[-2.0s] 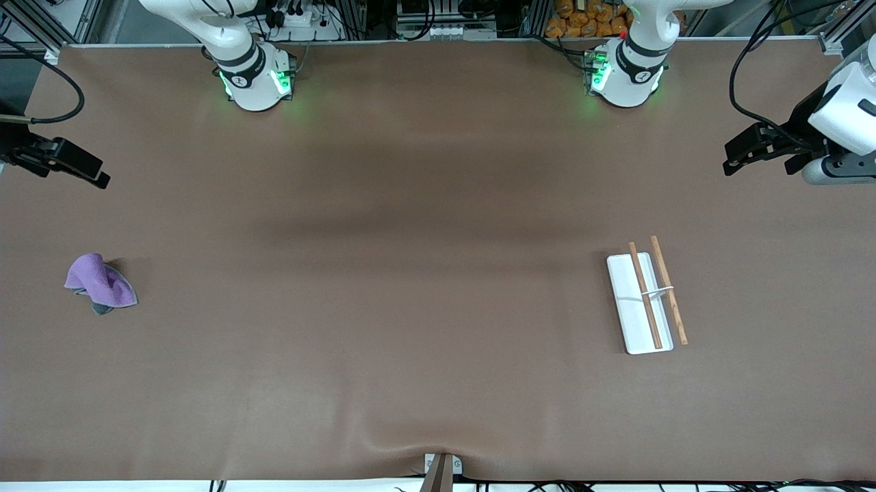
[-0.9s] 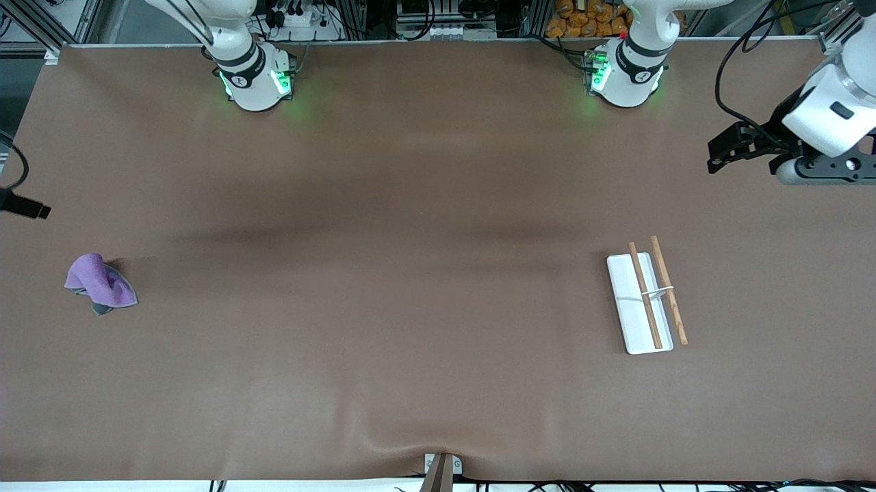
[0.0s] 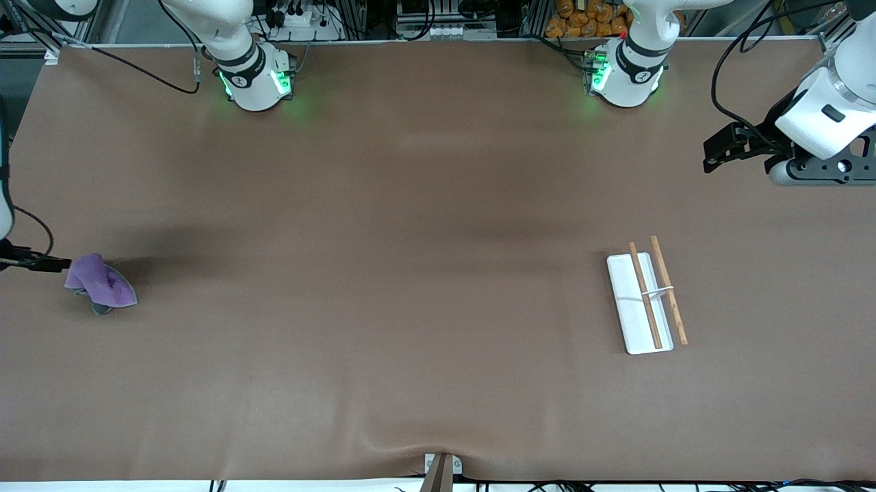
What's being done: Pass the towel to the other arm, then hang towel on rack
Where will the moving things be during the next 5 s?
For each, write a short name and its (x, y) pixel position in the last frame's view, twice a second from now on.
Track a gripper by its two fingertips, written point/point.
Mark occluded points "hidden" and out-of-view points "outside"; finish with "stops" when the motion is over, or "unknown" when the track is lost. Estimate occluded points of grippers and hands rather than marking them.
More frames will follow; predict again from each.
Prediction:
purple and grey towel: (100, 282) (100, 282) (101, 282) (101, 280) (121, 266) (158, 238) (230, 231) (328, 248) (397, 264) (443, 274) (479, 282)
robot's left gripper: (707, 168)/(763, 169) (707, 169)/(763, 169) (707, 170)/(763, 170) (707, 171)/(762, 172) (707, 172)/(762, 172) (706, 172)/(761, 172) (705, 172)/(760, 173) (706, 173)/(761, 173) (704, 174)/(759, 174) (683, 201)/(732, 200) (655, 233)/(697, 229)
robot's right gripper: (28, 252)/(66, 263) (71, 253)/(94, 260) (80, 253)/(89, 256) (86, 254)/(87, 254) (86, 247)/(86, 247) (115, 212)/(116, 212) (206, 200)/(206, 200) (298, 224)/(298, 224) (425, 235)/(425, 235) (484, 258)/(483, 258) (484, 265)/(484, 265)

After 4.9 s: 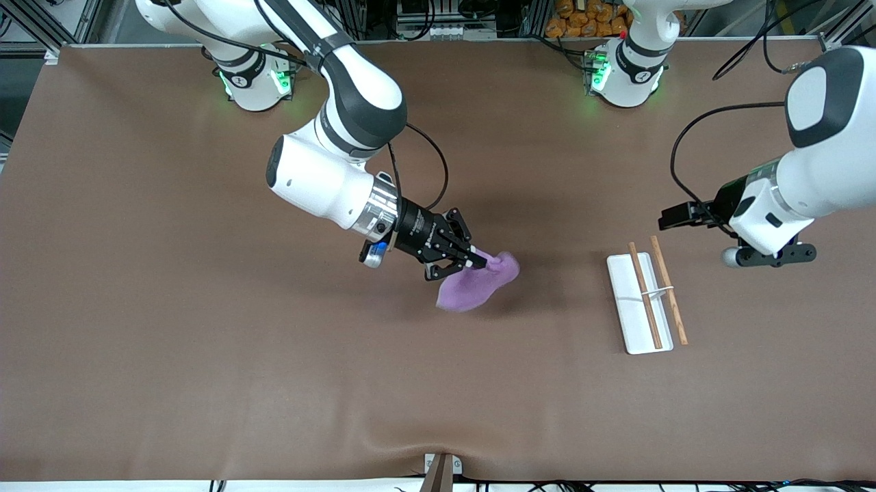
purple and grey towel: (478, 282) (483, 283) (479, 284) (478, 285) (478, 285) (478, 286) (478, 286) (477, 286) (483, 286) (509, 288) (536, 290)
robot's left gripper: (661, 226)/(704, 223) (643, 258)/(677, 241) (607, 277)/(632, 247) (564, 288)/(582, 252) (546, 303)/(556, 266) (530, 313)/(533, 277) (519, 309)/(520, 276) (518, 307)/(518, 277) (511, 297)/(511, 281) (510, 290)/(510, 289) (518, 284)/(518, 283)

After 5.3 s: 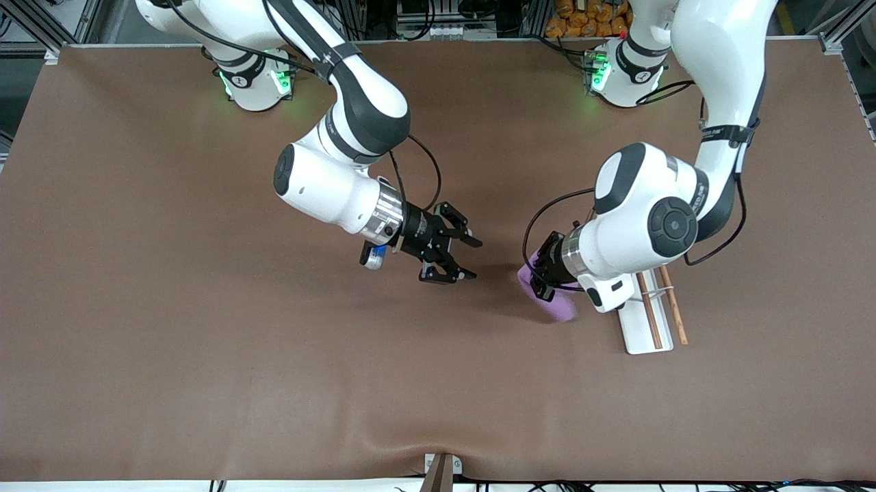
purple and grey towel: (550, 291) (533, 276) (570, 272) (585, 274) (605, 278) (608, 279) (615, 283) (645, 287) (659, 287) stops
robot's left gripper: (528, 273)/(528, 272) (549, 259)/(550, 258) (578, 257)/(579, 256) (610, 264)/(612, 264) (622, 265)/(624, 265) (628, 269)/(629, 269) (639, 273)/(640, 273) (672, 276)/(673, 276) (704, 275)/(705, 275) (719, 273)/(720, 273) (708, 275)/(725, 274)
robot's right gripper: (479, 247)/(474, 275) (397, 213)/(407, 255) (273, 208)/(306, 239) (138, 221)/(177, 236) (45, 158)/(96, 172) (45, 200)/(98, 212) (39, 206)/(92, 216) (45, 203)/(97, 212) (40, 198)/(93, 207) stops

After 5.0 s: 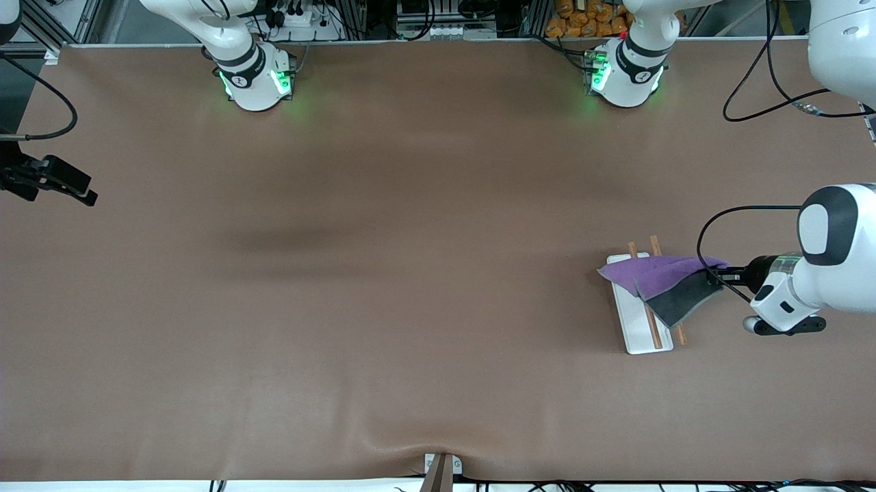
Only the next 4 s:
robot's left gripper: (709, 275)/(724, 273) (702, 277)/(744, 274) (706, 264)/(751, 264) (728, 252)/(777, 251) (760, 218)/(817, 218) (755, 178)/(816, 180) (755, 152)/(816, 154) (755, 143)/(816, 145) (760, 142)/(820, 142)

